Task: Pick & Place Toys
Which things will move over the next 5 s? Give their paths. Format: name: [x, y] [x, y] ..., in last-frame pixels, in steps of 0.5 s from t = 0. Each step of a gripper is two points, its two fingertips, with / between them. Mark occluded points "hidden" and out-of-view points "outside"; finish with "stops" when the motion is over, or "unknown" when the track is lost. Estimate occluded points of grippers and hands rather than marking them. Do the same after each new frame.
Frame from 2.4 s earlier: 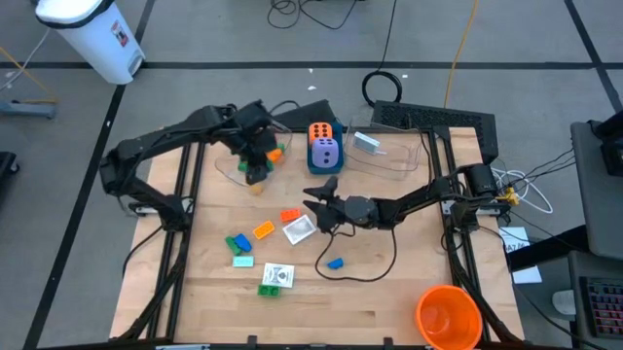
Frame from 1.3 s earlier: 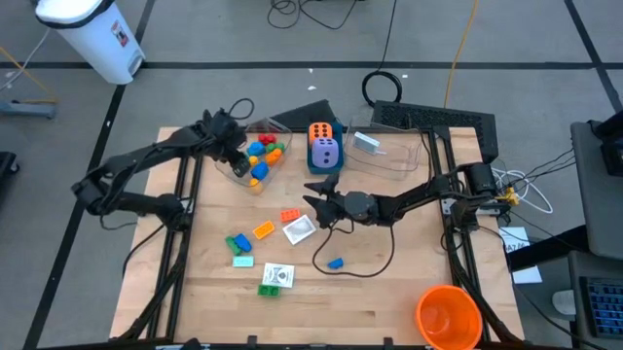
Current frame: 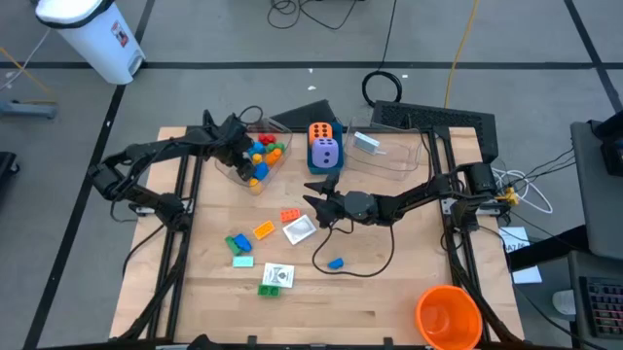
robot's left gripper: [244, 160]/[251, 168] [247, 145]/[255, 155] [238, 140]/[245, 153] [256, 164]/[261, 178] [269, 179]/[275, 192] [281, 189]/[286, 204] [283, 200]/[287, 216] [288, 203]/[292, 217] [288, 203]/[291, 217] [291, 206]/[294, 220] [292, 208]/[296, 221]
robot's right gripper: [303, 196]/[304, 185] [303, 196]/[305, 185] [304, 196]/[305, 185] [304, 196]/[305, 185] [304, 196]/[305, 184] [301, 203]/[302, 191] [304, 206]/[304, 195] [323, 215]/[322, 204] stops

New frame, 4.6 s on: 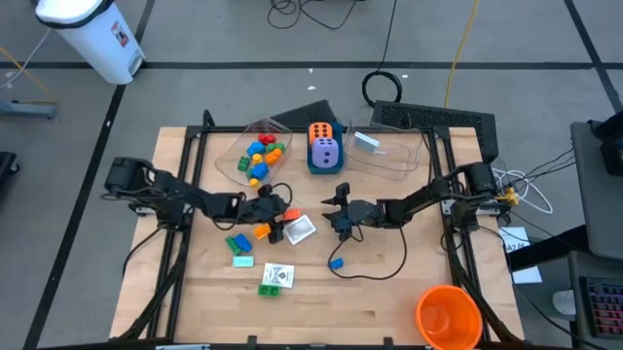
red-orange toy brick: [290, 215] [291, 216] [288, 212] [287, 213] hidden hidden hidden [241, 153] hidden hidden hidden
white card packet: [299, 229] [304, 228] [306, 215] [311, 215] stops
robot's left gripper: [290, 206]/[294, 220] [293, 207]/[296, 221] [286, 206]/[290, 219] [289, 211]/[291, 218] [270, 191]/[272, 200] [241, 163]/[246, 171] [236, 162]/[242, 168] [240, 153]/[246, 158] [242, 159]/[248, 164] [240, 156]/[251, 164] [239, 140]/[252, 149]

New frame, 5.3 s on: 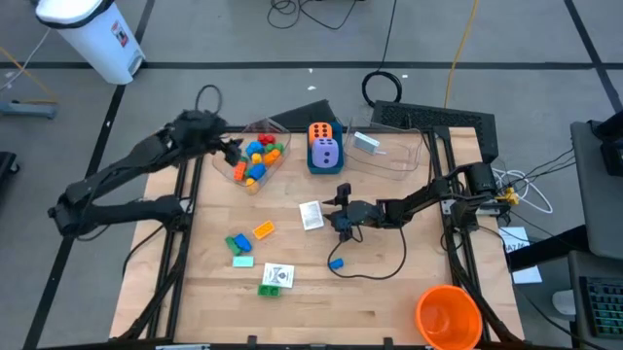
yellow-orange toy brick: [264, 229] [264, 229] [264, 229] [264, 229] [264, 229] [264, 230] hidden hidden hidden [282, 224] [286, 223]
robot's left gripper: [231, 129]/[244, 140] [254, 152]/[262, 167] [266, 195]/[269, 210] [265, 209]/[271, 225] [262, 215]/[270, 230] [259, 219]/[268, 232] [259, 223]/[267, 237] [261, 227]/[264, 234] [268, 225]/[270, 232] [280, 224]/[281, 229] [284, 223]/[284, 228]
robot's right gripper: [323, 215]/[323, 204] [323, 215]/[323, 204] [322, 215]/[322, 203] [322, 213]/[322, 201] [321, 214]/[321, 203] [321, 214]/[321, 202] [321, 214]/[321, 202] [321, 214]/[321, 203] [321, 214]/[321, 202] [312, 222]/[312, 211] [304, 234]/[302, 223]

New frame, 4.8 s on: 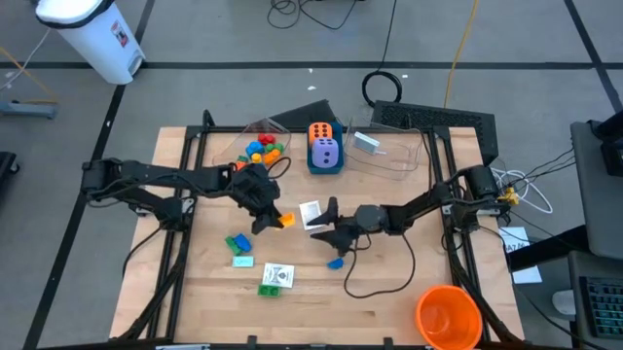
yellow-orange toy brick: [285, 221] [291, 226] [297, 228] [297, 222] [299, 210] [309, 183] [310, 179] [310, 176] [310, 173] [310, 170] [286, 160]
robot's left gripper: [283, 221]/[283, 226] [290, 226]/[289, 232] [296, 227]/[295, 233] [297, 217]/[295, 228] [291, 186]/[290, 201] [279, 157]/[283, 176] [297, 163]/[299, 180] [302, 169]/[305, 185] [307, 168]/[309, 184] [309, 157]/[311, 171] [309, 164]/[310, 171]
robot's right gripper: [310, 236]/[307, 225] [302, 234]/[300, 222] [302, 232]/[300, 223] [301, 227]/[300, 221] [304, 215]/[303, 209] [313, 187]/[313, 181] [314, 182]/[315, 177] [316, 174]/[316, 169] [315, 173]/[316, 168] [315, 174]/[315, 170] [316, 180]/[315, 172]

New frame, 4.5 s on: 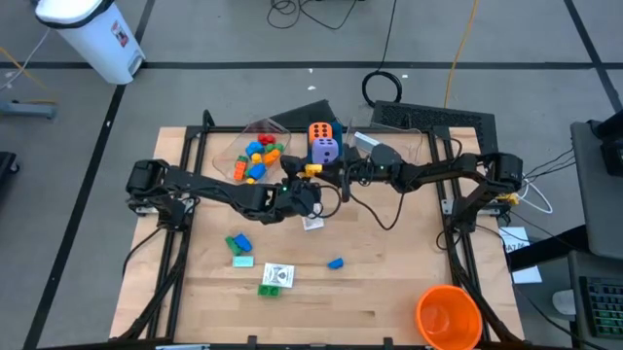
yellow-orange toy brick: [310, 170] [286, 160] [262, 150] [252, 147] [249, 148] [247, 149] [243, 151] [238, 153] stops
robot's left gripper: [309, 157]/[311, 171] [309, 164]/[310, 171] [267, 144]/[272, 153] [234, 145]/[241, 152] [238, 145]/[244, 151] [239, 148]/[245, 154] [240, 151]/[246, 157] [238, 143]/[248, 154] [247, 126]/[255, 139] [261, 156]/[264, 170] [273, 190]/[275, 205]

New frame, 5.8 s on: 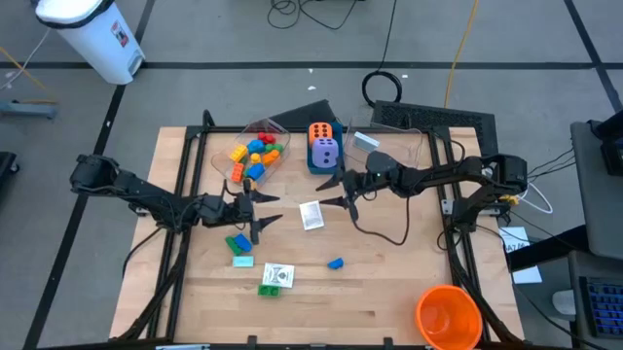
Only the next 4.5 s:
small blue toy brick: [336, 263] [336, 263] [336, 263] [336, 263] [336, 263] [335, 261] [326, 253] [318, 240] stops
robot's left gripper: [281, 199]/[283, 215] [281, 202]/[283, 217] [280, 213]/[283, 226] [286, 230]/[285, 246] [287, 230]/[285, 246] [287, 230]/[285, 246] [286, 231]/[285, 247] [299, 234]/[297, 252] [316, 233]/[313, 250] [321, 230]/[318, 246]
robot's right gripper: [319, 201]/[316, 190] [319, 223]/[315, 213] [329, 262]/[326, 251] [335, 274]/[332, 263] [337, 270]/[334, 260] [335, 268]/[333, 258] [326, 260]/[325, 254] [317, 244]/[316, 240] stops

